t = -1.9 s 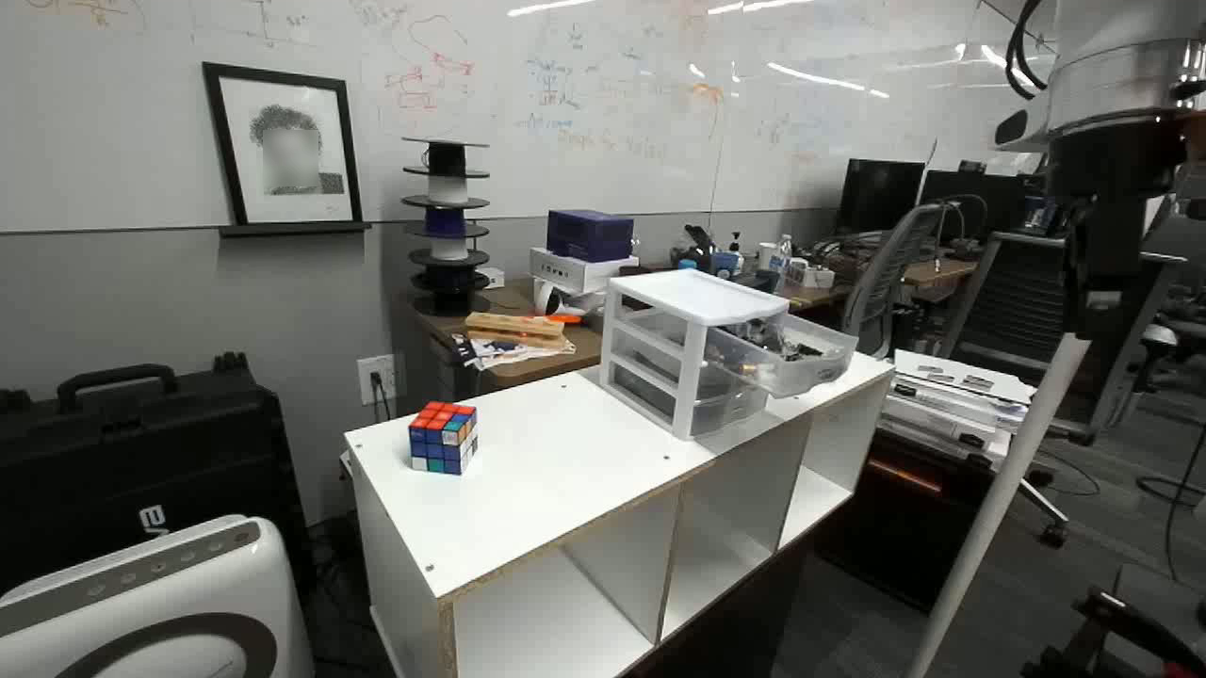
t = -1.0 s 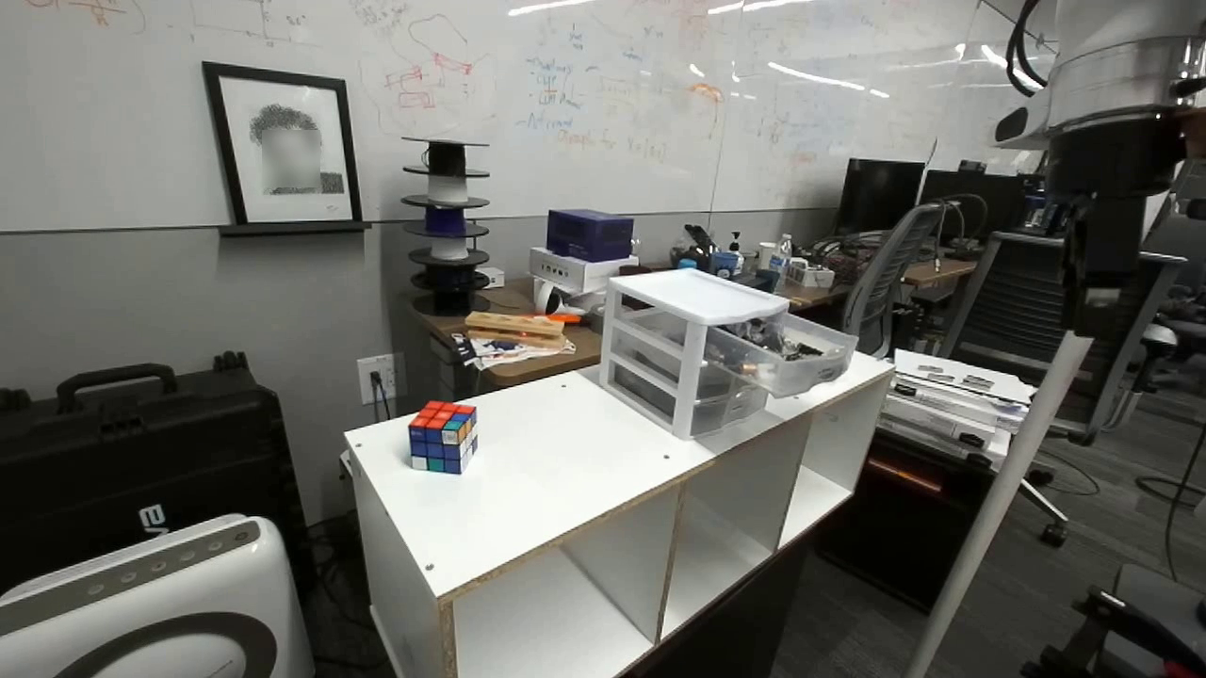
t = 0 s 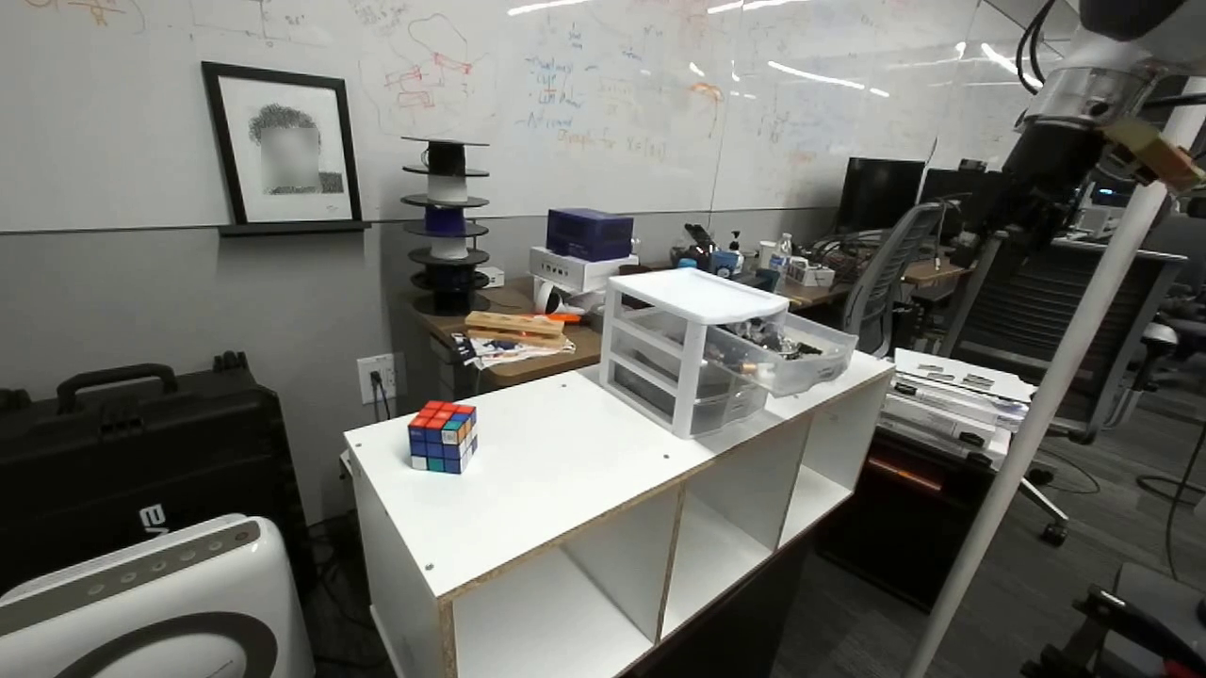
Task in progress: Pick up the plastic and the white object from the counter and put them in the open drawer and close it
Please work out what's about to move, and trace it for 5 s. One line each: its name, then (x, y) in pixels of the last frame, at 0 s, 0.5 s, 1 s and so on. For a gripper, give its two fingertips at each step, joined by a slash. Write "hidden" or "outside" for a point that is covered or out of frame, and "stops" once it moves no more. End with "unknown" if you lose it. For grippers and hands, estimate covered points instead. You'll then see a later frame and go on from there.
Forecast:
crumpled plastic wrapper: hidden hidden hidden hidden hidden hidden hidden hidden hidden (861, 264) (842, 281)
gripper: (998, 282)/(962, 271) (939, 312)/(894, 291) (904, 323)/(859, 303) (870, 347)/(824, 328) (864, 368)/(817, 353) (852, 377)/(827, 371) (836, 370)/(833, 369) (829, 354)/(829, 354) (846, 306)/(845, 306) (864, 270)/(864, 270) (840, 239)/(839, 239)

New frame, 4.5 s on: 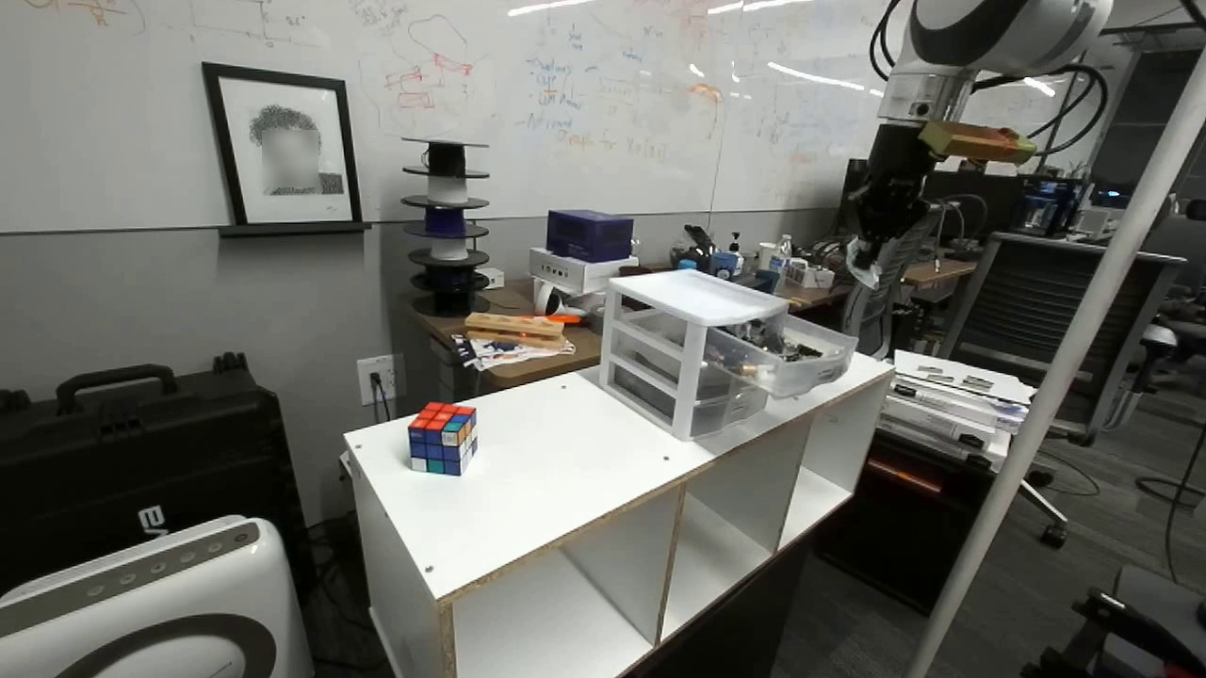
crumpled plastic wrapper: (861, 264) (841, 282) (820, 301) (801, 319) (798, 333) (795, 345) stops
gripper: (865, 267)/(864, 267) (838, 243)/(838, 242) (841, 315)/(841, 315) (809, 331)/(808, 331) (787, 350)/(786, 350) (814, 357)/(804, 356) (856, 279)/(824, 273) (902, 244)/(858, 230) (902, 279)/(871, 278) (857, 304)/(843, 316) (797, 300)/(795, 318)

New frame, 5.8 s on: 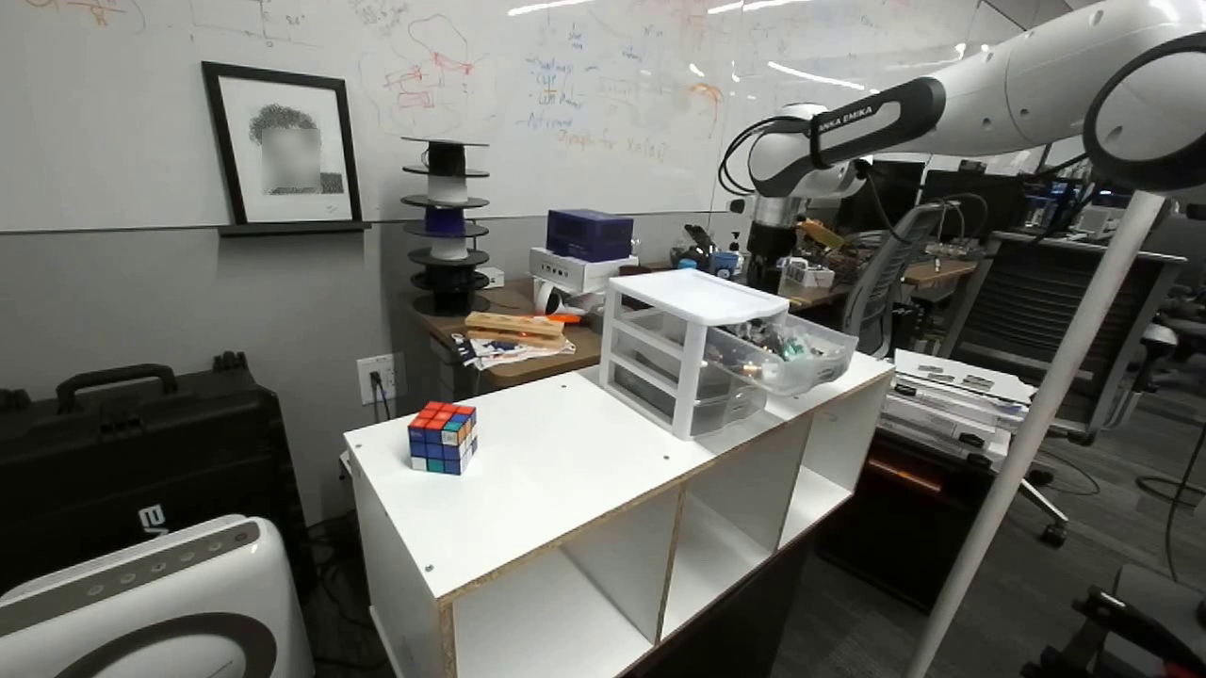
small white object: hidden hidden hidden hidden hidden hidden hidden (765, 250) (793, 244) (825, 281) (819, 337)
gripper: (752, 307)/(760, 323) (753, 329)/(762, 345) (749, 343)/(758, 360) (748, 351)/(753, 363) (748, 355)/(750, 358) (748, 346)/(749, 350) (746, 303)/(747, 307) (762, 260)/(763, 264) (796, 235)/(796, 239) (830, 280)/(833, 285) (827, 334)/(831, 340)

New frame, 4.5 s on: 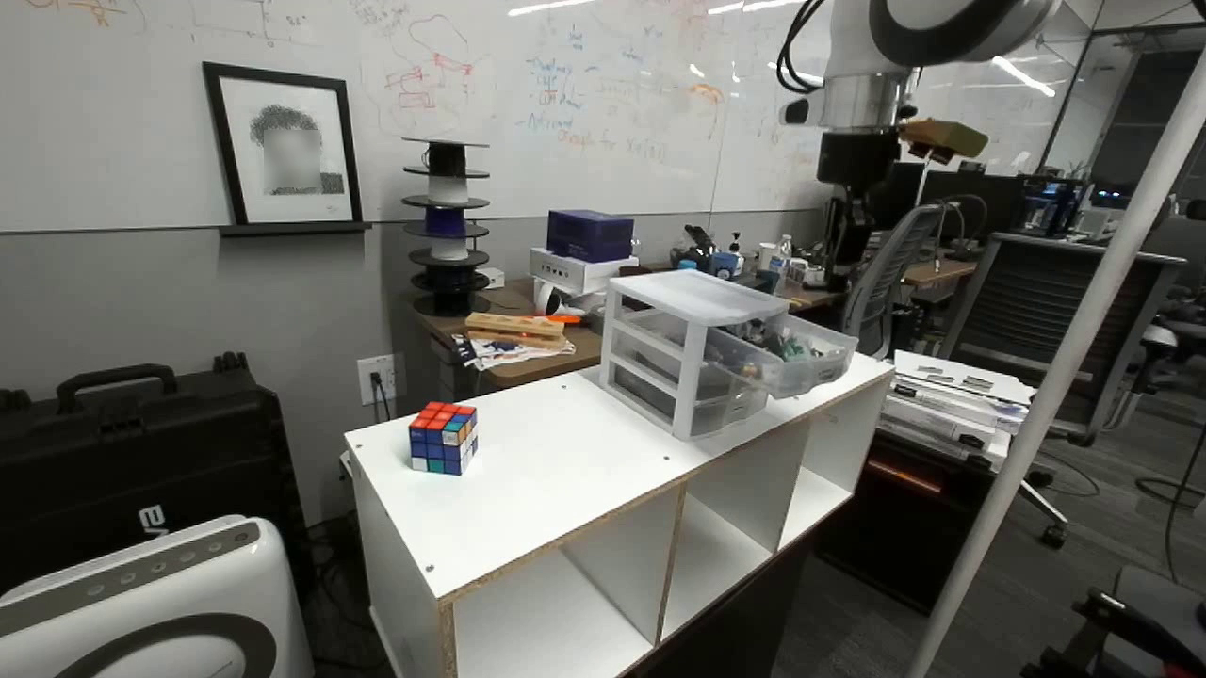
small white object: (827, 284) (818, 341) (802, 347) (788, 348) (788, 348) (788, 348) (783, 347) (778, 345) hidden hidden hidden
clear plastic drawer: (773, 348) (773, 348) (773, 348) (773, 348) (773, 348) (773, 348) (768, 347) (751, 341) (726, 329) (700, 317) (698, 316)
gripper: (832, 286)/(836, 291) (825, 333)/(829, 340) (799, 318)/(801, 326) (785, 293)/(786, 317) (847, 288)/(845, 317) (907, 334)/(885, 351) (900, 381)/(865, 393) (851, 377)/(840, 383) (807, 355)/(807, 355) (780, 339)/(780, 340) (797, 348)/(797, 348)

